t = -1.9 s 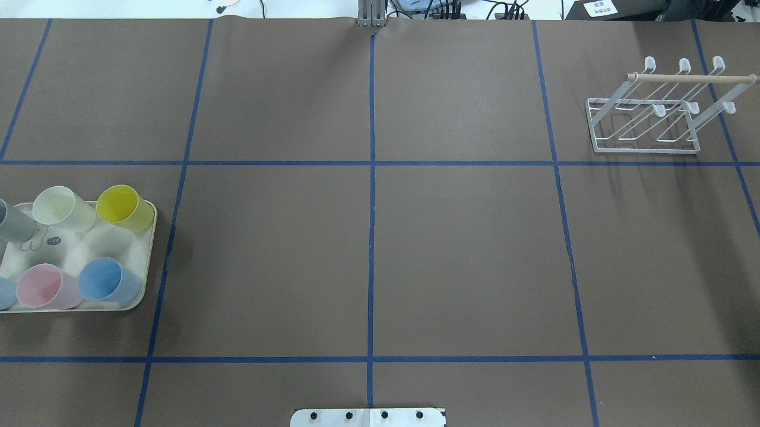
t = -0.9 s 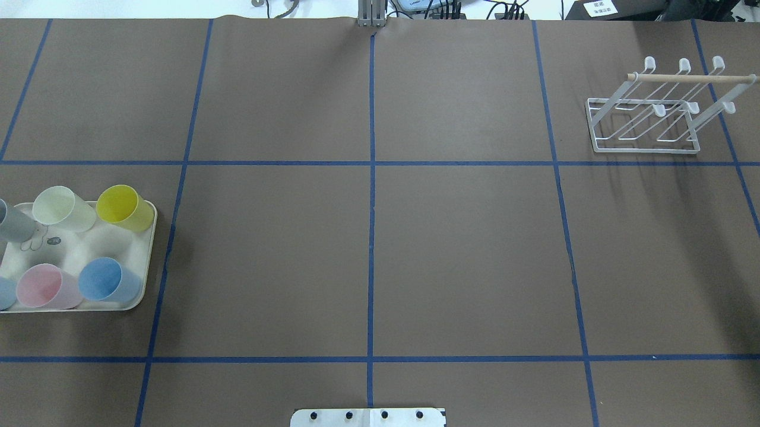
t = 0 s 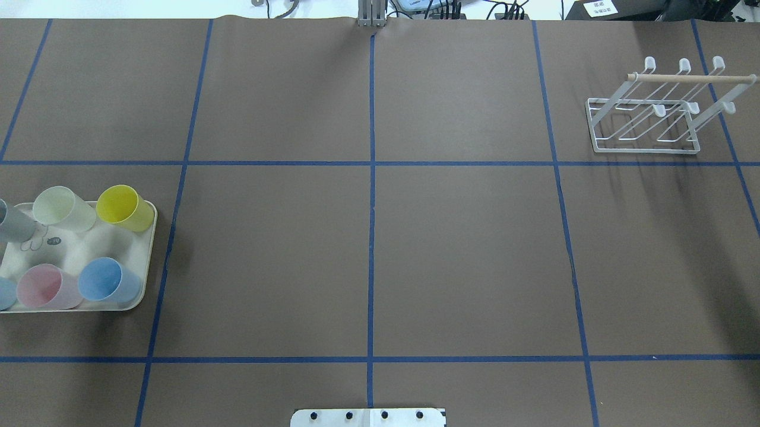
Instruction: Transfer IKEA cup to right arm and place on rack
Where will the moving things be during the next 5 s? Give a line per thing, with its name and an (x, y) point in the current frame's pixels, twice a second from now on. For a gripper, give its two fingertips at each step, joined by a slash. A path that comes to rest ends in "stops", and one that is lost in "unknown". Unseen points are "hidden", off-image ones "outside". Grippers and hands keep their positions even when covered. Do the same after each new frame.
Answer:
grey cup: (12, 222) (12, 222) (12, 222) (8, 217) (5, 211) (1, 206) (16, 165) (82, 140) (187, 137) (293, 134) (390, 131)
robot's left gripper: outside outside outside outside outside outside outside (83, 151)/(84, 150) (283, 158)/(284, 157) (371, 154)/(371, 152) (377, 151)/(377, 150)
robot's right gripper: outside outside outside outside outside outside outside (740, 174)/outside (644, 130)/(682, 137) (547, 98)/(583, 121) (471, 77)/(497, 120)

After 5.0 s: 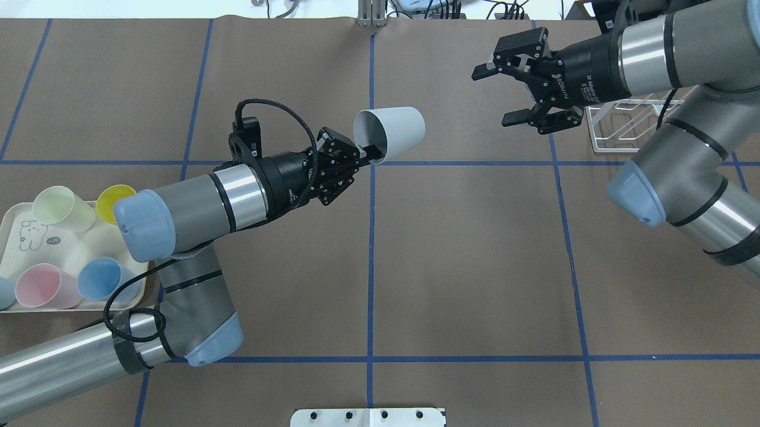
grey cup: (389, 132) (391, 126) (393, 120) (397, 116) (397, 118) (398, 120) (396, 122) (414, 115) (496, 93) (599, 91) (671, 100)
robot's left gripper: (377, 152)/(377, 151) (380, 147)/(380, 146) (380, 141)/(380, 140) (383, 138)/(383, 136) (386, 140)/(386, 139) (386, 141)/(386, 140) (384, 151)/(386, 130) (372, 163)/(378, 118) (368, 159)/(374, 115) (369, 162)/(376, 120) (368, 164)/(377, 122)
robot's right gripper: (476, 78)/(504, 119) (442, 69)/(459, 123) (421, 74)/(433, 132) (412, 82)/(424, 140) (399, 91)/(409, 148) (398, 94)/(408, 146) (395, 97)/(403, 140) (404, 89)/(411, 132) (510, 60)/(516, 99) (627, 70)/(642, 94) (708, 80)/(735, 95)

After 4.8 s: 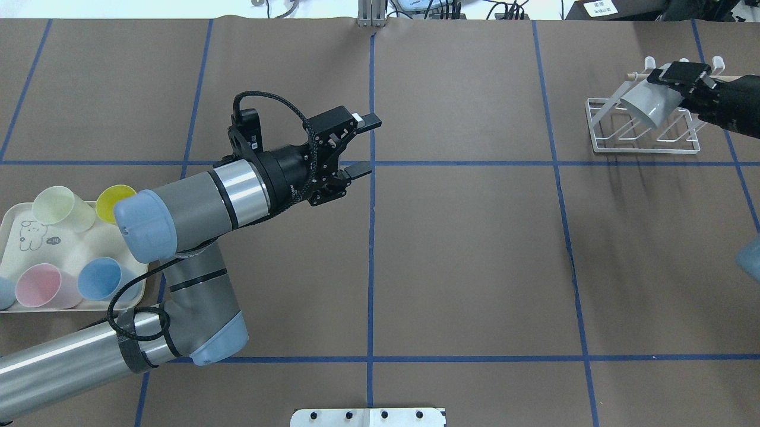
grey cup: (653, 100) (700, 100) (746, 100) (746, 103) (734, 110) (715, 121) stops
robot's left gripper: (368, 163)/(377, 121) (367, 164)/(376, 123) (366, 164)/(374, 122) (365, 164)/(374, 122) (361, 165)/(369, 124) (359, 162)/(367, 120) (324, 128)/(335, 90) (215, 71)/(244, 48) (64, 89)/(108, 90) outside/(7, 208) outside
robot's right gripper: (676, 80)/(698, 97) (748, 76)/outside outside (751, 80)/outside (743, 83)/outside (737, 85)/outside (719, 80)/outside (687, 77)/(727, 93) (659, 89)/(694, 105) (629, 99)/(662, 116) (608, 109)/(640, 126)

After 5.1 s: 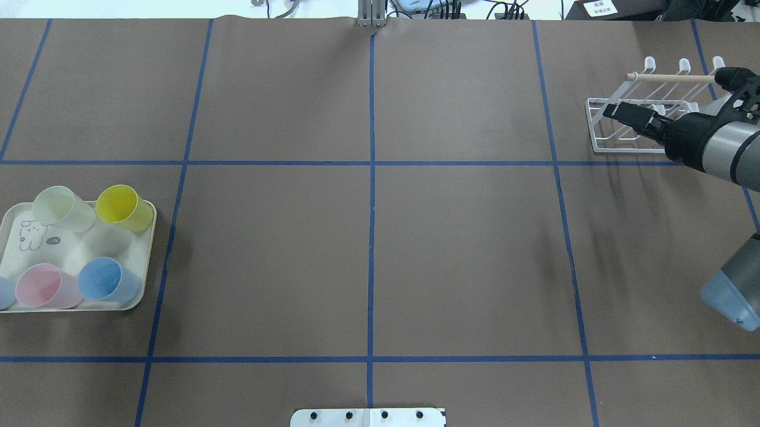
light blue cup: (2, 293) (2, 293) (2, 293) (3, 290) (3, 265) (2, 234) (50, 169) (136, 136) (247, 105) (321, 113) (376, 127)
robot's left gripper: outside outside outside outside outside outside (23, 173)/(24, 172) (148, 139)/(149, 138) (268, 115)/(269, 114) (328, 129)/(328, 127) (369, 158)/(369, 157)
robot's right gripper: (607, 110)/(638, 127) (604, 112)/(636, 129) (602, 113)/(633, 130) (601, 114)/(632, 131) (597, 116)/(629, 133) (589, 117)/(620, 133) (567, 122)/(596, 141) (524, 138)/(547, 163) (495, 140)/(506, 179) (473, 121)/(476, 175) (453, 100)/(453, 162)

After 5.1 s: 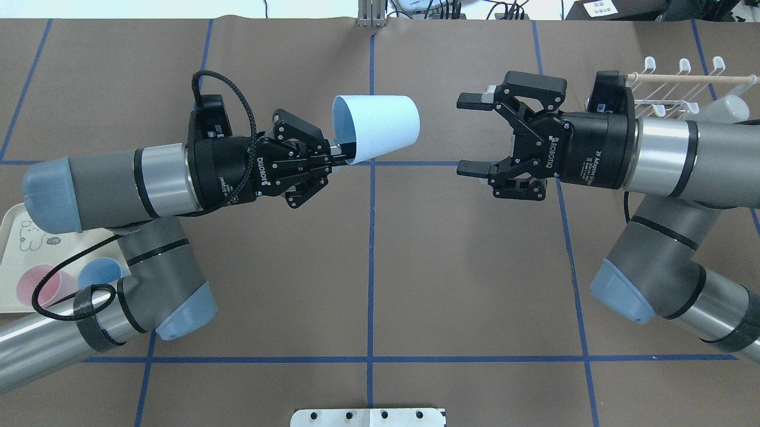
light blue cup: (376, 127) (407, 133) (418, 136) (421, 139) (425, 140) (425, 141) (443, 121) (500, 111) (563, 104) (624, 104) (655, 111)
robot's left gripper: (375, 160)/(375, 159) (395, 160)/(395, 158) (402, 163)/(402, 161) (404, 166)/(405, 165) (407, 166)/(407, 164) (403, 164)/(405, 147) (358, 147)/(361, 93) (332, 124)/(337, 69) (328, 118)/(335, 65) (326, 120)/(336, 72) (326, 124)/(337, 79)
robot's right gripper: (451, 99)/(451, 160) (442, 99)/(441, 162) (436, 98)/(435, 162) (434, 95)/(432, 157) (429, 100)/(427, 154) (425, 106)/(423, 153) (443, 88)/(439, 134) (494, 75)/(497, 109) (562, 79)/(579, 97) (617, 83)/(647, 85) (656, 97)/(690, 94)

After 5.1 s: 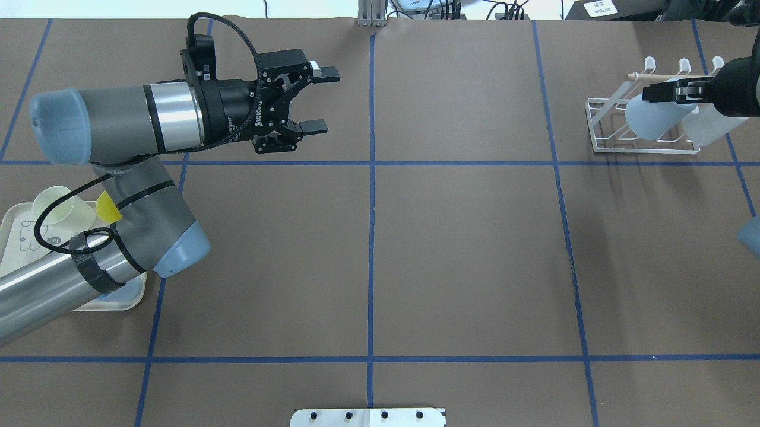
light blue cup: (659, 113) (692, 113) (706, 110) (705, 108) (707, 111) (700, 114) (687, 116) (678, 117) stops
robot's left gripper: (326, 125)/(338, 80) (328, 126)/(340, 81) (328, 127)/(340, 82) (329, 127)/(341, 82) (330, 126)/(342, 81) (325, 122)/(339, 79) (258, 102)/(280, 71) (146, 113)/(169, 97) (70, 133)/(98, 128) (22, 159)/(60, 163) (8, 194)/(50, 198)
robot's right gripper: (662, 98)/(696, 95) (686, 94)/(721, 92) (693, 89)/(729, 87) (690, 86)/(725, 84) (692, 93)/(727, 92) (686, 91)/(734, 90) (675, 84)/(723, 86) (639, 93)/(685, 103) (624, 101)/(668, 111) (617, 106)/(661, 116) (615, 109)/(659, 120)

